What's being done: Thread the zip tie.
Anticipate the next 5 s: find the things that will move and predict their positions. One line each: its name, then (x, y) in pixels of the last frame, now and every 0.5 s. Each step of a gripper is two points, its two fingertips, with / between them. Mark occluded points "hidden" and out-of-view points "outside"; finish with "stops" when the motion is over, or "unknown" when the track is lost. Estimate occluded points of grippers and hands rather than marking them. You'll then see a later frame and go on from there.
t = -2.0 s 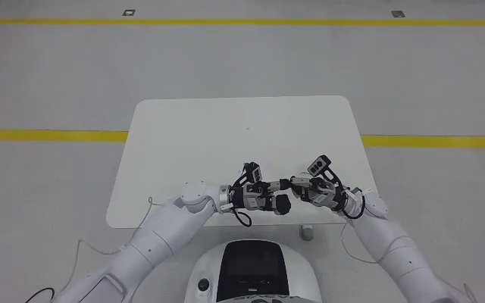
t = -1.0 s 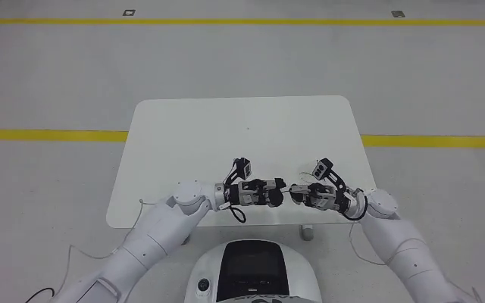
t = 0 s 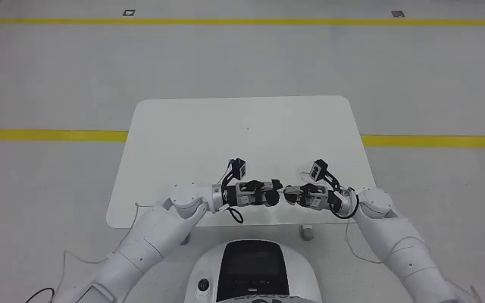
black zip tie: (277, 192) (277, 192) (277, 192) (277, 192) (276, 191) (274, 190) (271, 188) (267, 186) (266, 182) (265, 180) (263, 178)
robot's left gripper: (278, 195)/(280, 184) (280, 196)/(282, 188) (282, 194)/(283, 191) (282, 193)/(282, 192) (282, 194)/(282, 193) (281, 191)/(281, 191) (280, 191)/(281, 191) (273, 186)/(273, 186) (271, 181)/(272, 181) (272, 179)/(272, 179) (268, 176)/(269, 176)
robot's right gripper: (283, 190)/(283, 190) (282, 190)/(282, 190) (283, 190)/(283, 190) (283, 190)/(282, 191) (282, 190)/(282, 191) (291, 177)/(284, 191) (303, 166)/(286, 196) stops

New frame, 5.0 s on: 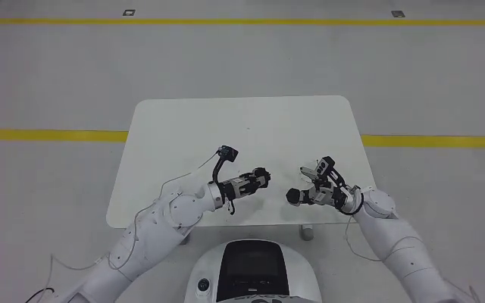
robot's right gripper: (303, 166)/(286, 196) (304, 164)/(287, 194) (310, 164)/(314, 179) (310, 159)/(324, 166) (301, 158)/(329, 156) (300, 163)/(330, 153) (298, 170)/(325, 151) (296, 170)/(324, 151) (299, 177)/(323, 149) (298, 181)/(321, 154) (297, 182)/(321, 156)

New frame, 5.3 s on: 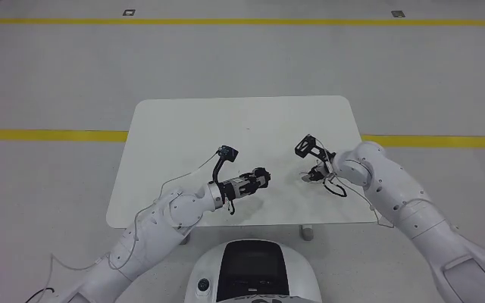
black zip tie: (312, 175) (312, 175) (312, 175) (312, 175) (312, 175) (311, 176) (311, 176) (311, 175) (311, 172) (312, 164) (307, 162)
robot's right gripper: (301, 181)/(325, 155) (307, 178)/(317, 166) (308, 178)/(312, 173) (309, 177)/(311, 174) (308, 175)/(310, 174) (308, 176)/(311, 173) (307, 176)/(311, 171) (308, 177)/(311, 174) (309, 172)/(309, 172) (311, 166)/(311, 165) (304, 162)/(304, 162)

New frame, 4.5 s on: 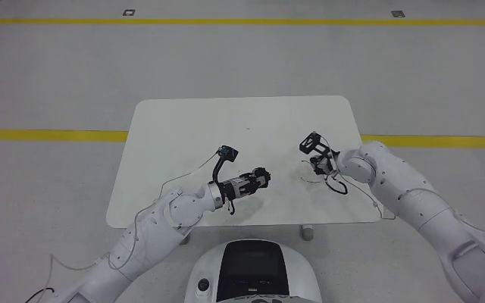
black zip tie: (312, 164) (307, 162) (299, 155) (297, 155) (292, 157) (288, 159) (296, 165) (305, 170) (305, 171) (305, 171) (296, 173)
robot's right gripper: (311, 166)/(311, 165) (304, 162)/(304, 162) (298, 153)/(298, 153) (296, 154)/(296, 154) (293, 154)/(293, 154) (286, 156)/(286, 156) (294, 158)/(294, 158) (306, 168)/(306, 167) (308, 171)/(308, 171) (306, 170)/(306, 170) (296, 175)/(296, 175)

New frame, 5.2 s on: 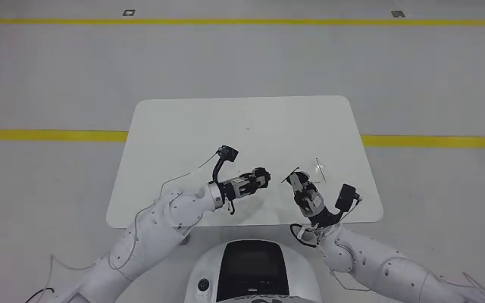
black zip tie: (289, 175) (284, 174) (282, 172) (280, 170) stops
robot's right gripper: (291, 172)/(291, 172) (285, 171)/(286, 171) (283, 170)/(284, 170) (281, 166)/(281, 166) stops

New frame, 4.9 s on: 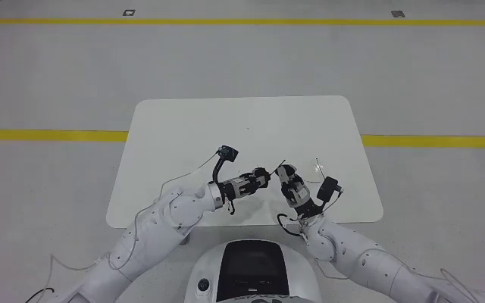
black zip tie: (263, 178) (263, 178) (263, 178) (263, 178) (263, 178) (263, 178) (263, 178) (263, 178) (264, 181) (270, 195) (272, 195)
black zip tie: (277, 168) (278, 168) (278, 167) (278, 167) (278, 167) (277, 168) (277, 168) (281, 167) (288, 169) (294, 181) (294, 185)
robot's left gripper: (268, 176)/(269, 176) (268, 176)/(269, 176) (268, 176)/(269, 176) (268, 176)/(269, 176) (268, 176)/(269, 176) (268, 176)/(269, 176) (268, 176)/(269, 176) (268, 176)/(269, 176) (269, 177)/(270, 177) (276, 197)/(276, 197) (277, 191)/(277, 191)
robot's right gripper: (279, 165)/(279, 165) (280, 165)/(280, 165) (280, 165)/(281, 165) (280, 165)/(280, 164) (279, 164)/(280, 164) (279, 165)/(279, 164) (279, 166)/(279, 166) (284, 164)/(284, 164) (286, 164)/(286, 164) (296, 180)/(296, 180) (296, 184)/(296, 184)

